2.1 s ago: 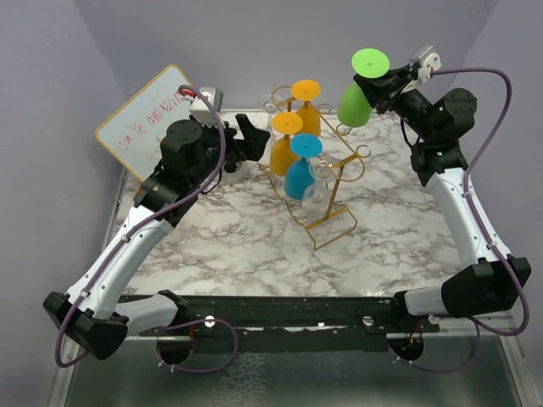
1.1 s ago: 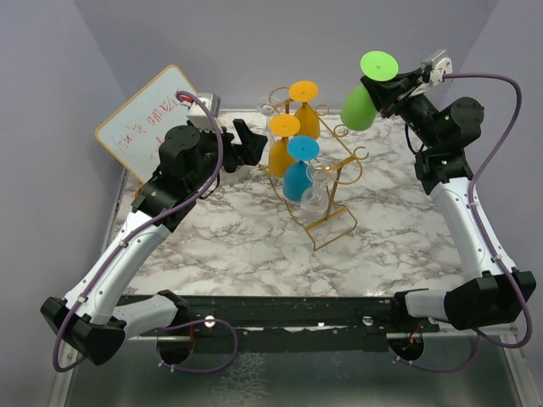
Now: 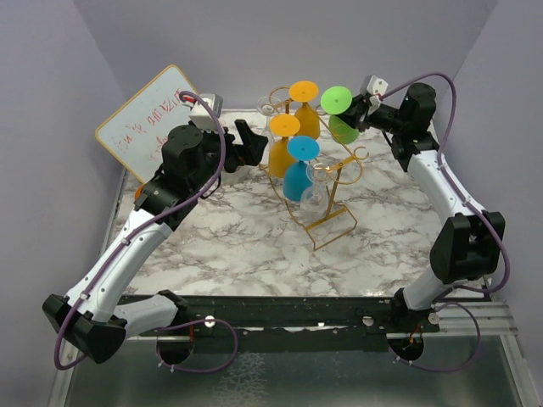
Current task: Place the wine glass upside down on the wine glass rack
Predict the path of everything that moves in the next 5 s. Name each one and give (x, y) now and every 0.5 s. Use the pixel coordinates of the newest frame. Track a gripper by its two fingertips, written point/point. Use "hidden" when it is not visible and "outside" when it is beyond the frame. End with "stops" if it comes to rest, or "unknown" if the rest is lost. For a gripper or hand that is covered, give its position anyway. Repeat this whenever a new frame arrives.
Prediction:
green wine glass: (341, 119) (335, 122) (332, 120) (328, 124) (325, 126) (327, 131) (330, 134) (325, 141) stops
robot's left gripper: (236, 135)/(266, 138) (236, 135)/(266, 138) (236, 135)/(266, 138) (236, 135)/(266, 138) (235, 135)/(265, 137) (232, 138)/(263, 140) (230, 139)/(261, 141) (228, 139)/(260, 141) (208, 150)/(241, 148) (186, 188)/(210, 182) (174, 204)/(189, 200)
robot's right gripper: (330, 110)/(331, 107) (324, 117)/(325, 114) (324, 110)/(325, 107) (316, 116)/(317, 113) (314, 119)/(317, 111) (316, 128)/(324, 110) (323, 131)/(331, 111) (330, 143)/(334, 122) (346, 146)/(357, 128) (386, 117)/(406, 115) (392, 122)/(407, 126)

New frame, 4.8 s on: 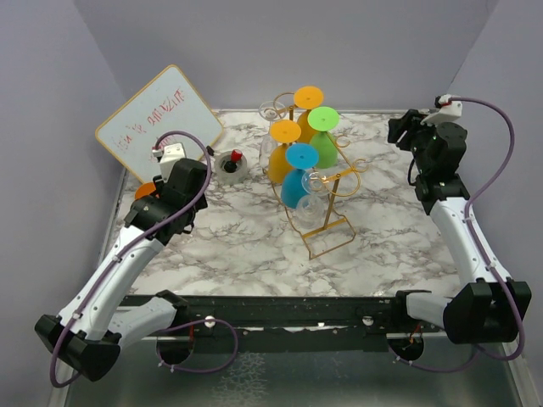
clear wine glass: (176, 222) (176, 222) (184, 215) (192, 202) (192, 151) (238, 98) (326, 88) (360, 78) (385, 96) (390, 103) (392, 105)
robot's left gripper: (179, 200)/(196, 195) (173, 208)/(182, 205) (189, 202)/(189, 202) (200, 188)/(200, 188) (193, 140)/(193, 140) (217, 84)/(217, 84) (308, 75)/(308, 75) (337, 73)/(337, 73) (370, 102)/(370, 102) (375, 108)/(375, 108) (377, 115)/(377, 115)
robot's right gripper: (392, 120)/(409, 123) (390, 124)/(405, 128) (387, 128)/(401, 132) (382, 129)/(396, 133) (378, 121)/(391, 126) (382, 116)/(393, 121) (388, 121)/(397, 127) (394, 116)/(393, 120) (404, 108)/(393, 113) (414, 103)/(403, 111) (409, 99)/(402, 105)

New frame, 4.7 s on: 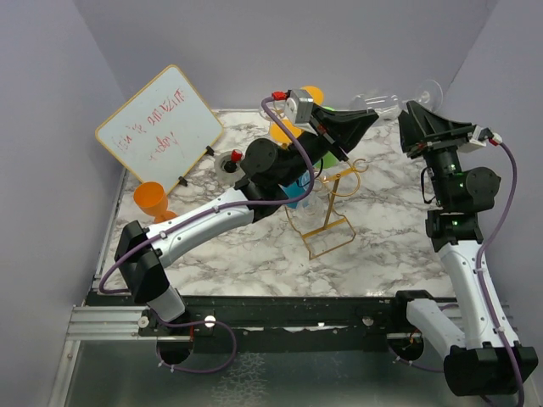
clear wine glass: (390, 103) (393, 107) (394, 106) (395, 102) (400, 108) (380, 127) (361, 143) (349, 148) (346, 148) (344, 153) (344, 154)
robot's left gripper: (375, 111)/(375, 111) (377, 118)/(377, 118) (365, 121)/(375, 130) (298, 103)/(327, 115) (238, 135)/(274, 141) (223, 170)/(257, 176) stops
robot's right gripper: (411, 101)/(402, 109) (407, 99)/(402, 104) (403, 101)/(403, 101) (409, 81)/(409, 82) (406, 94)/(406, 94) (374, 127)/(374, 127) (359, 140)/(359, 140) (346, 143)/(347, 143) (342, 143)/(342, 143) (342, 148)/(342, 148) (341, 149)/(341, 149)

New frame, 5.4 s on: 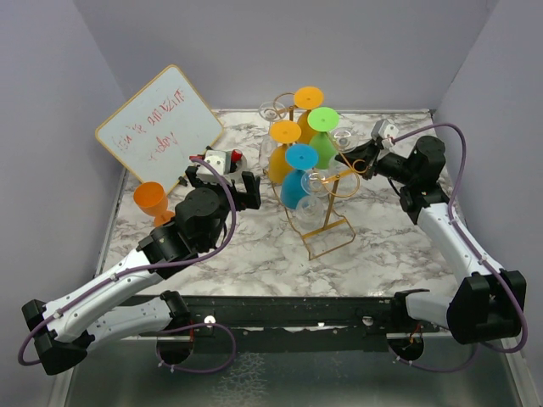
dark orange wine glass: (155, 204) (155, 204) (155, 204) (155, 204) (155, 204) (155, 204) (155, 204) (156, 205) (158, 186) (182, 131) (214, 63)
robot's left gripper: (224, 173)/(259, 177) (222, 164)/(258, 168) (222, 151)/(259, 154) (200, 147)/(237, 146) (161, 164)/(196, 156) (144, 186)/(172, 175) (149, 196)/(169, 188) (158, 197)/(166, 194) (167, 182)/(167, 182) (170, 117)/(170, 117) (188, 38)/(188, 38)
robot's right gripper: (337, 154)/(337, 154) (335, 159)/(343, 147) (343, 155)/(355, 144) (353, 151)/(369, 142) (372, 143)/(390, 139) (392, 135)/(411, 136) (393, 133)/(412, 135) (395, 127)/(414, 128) (395, 120)/(413, 123) (386, 115)/(402, 117) (378, 119)/(389, 120)

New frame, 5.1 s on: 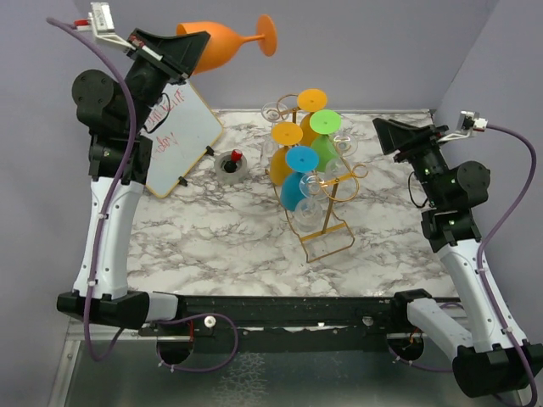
dark orange wine glass: (222, 44) (293, 61) (364, 78) (378, 88) (377, 94) (375, 96) (376, 99) (390, 110) (406, 136) (384, 160) (373, 176)
robot's left gripper: (205, 32)/(205, 32) (309, 45)/(309, 45) (353, 74)/(353, 74) (368, 90)/(368, 90) (369, 99)/(369, 99) (363, 106)/(364, 106) (336, 103)/(354, 118) (271, 112)/(305, 124) (239, 150)/(275, 157) (233, 157)/(269, 161) (222, 158)/(258, 160)
robot's right gripper: (378, 118)/(388, 119) (382, 116)/(385, 115) (395, 101)/(389, 103) (401, 86)/(393, 93) (396, 84)/(391, 89) (395, 84)/(393, 86) (398, 83)/(397, 84) (408, 93)/(410, 94) (422, 115)/(426, 114) (389, 145)/(393, 143) (374, 165)/(377, 163)

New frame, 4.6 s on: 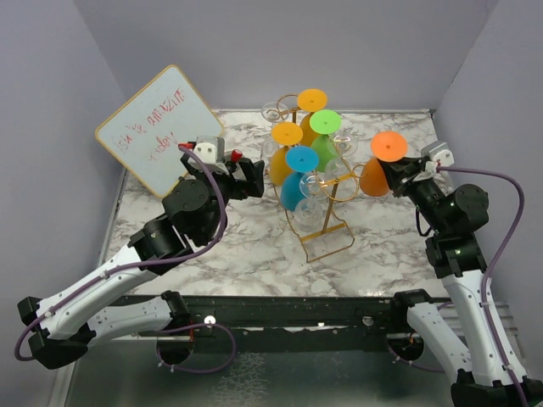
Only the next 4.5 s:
dark orange wine glass: (379, 167) (371, 179) (367, 183) (363, 183) (360, 186) (357, 190) stops
robot's left gripper: (226, 158)/(262, 162) (222, 158)/(259, 161) (224, 158)/(260, 161) (224, 158)/(260, 161) (225, 160)/(261, 162) (225, 161)/(261, 164) (225, 161)/(261, 164) (216, 169)/(253, 173) (181, 178)/(218, 179) (125, 173)/(162, 172)
robot's right gripper: (382, 155)/(385, 153) (371, 169)/(374, 166) (368, 172)/(371, 170) (364, 172)/(366, 170) (359, 176)/(362, 173) (357, 179)/(359, 177) (354, 186)/(363, 176) (368, 199)/(383, 190) (452, 185)/(476, 195) (485, 186)/(523, 209)

